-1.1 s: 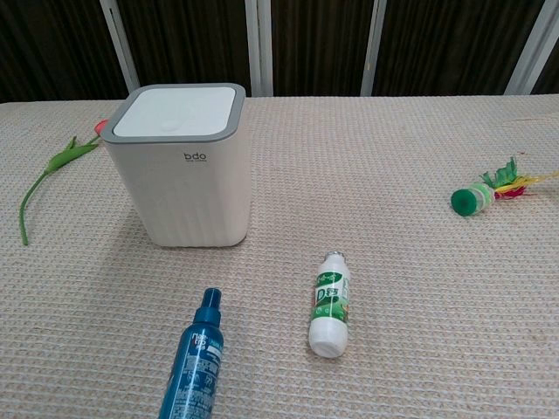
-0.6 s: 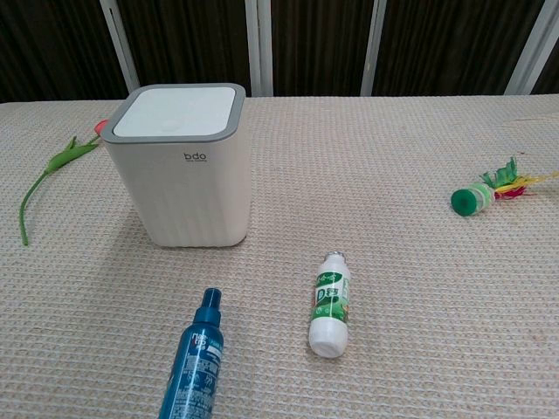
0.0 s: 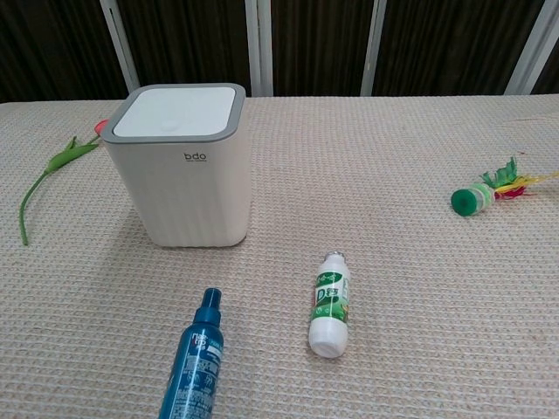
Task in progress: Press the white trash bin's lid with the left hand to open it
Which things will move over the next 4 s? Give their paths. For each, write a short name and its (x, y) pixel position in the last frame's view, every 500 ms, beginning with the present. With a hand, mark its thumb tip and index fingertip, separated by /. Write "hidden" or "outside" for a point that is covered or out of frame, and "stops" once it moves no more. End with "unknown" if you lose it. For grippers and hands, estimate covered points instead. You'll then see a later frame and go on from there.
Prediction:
white trash bin lid: (176, 111) (176, 111) (176, 111) (176, 111) (176, 111) (180, 111) (177, 91) (179, 61) (181, 61)
left robot hand: outside outside (23, 127)/(83, 89) (60, 143)/(141, 107) (86, 146)/(163, 114) (106, 160)/(178, 127) (97, 135)/(173, 85) (92, 95)/(169, 20) outside

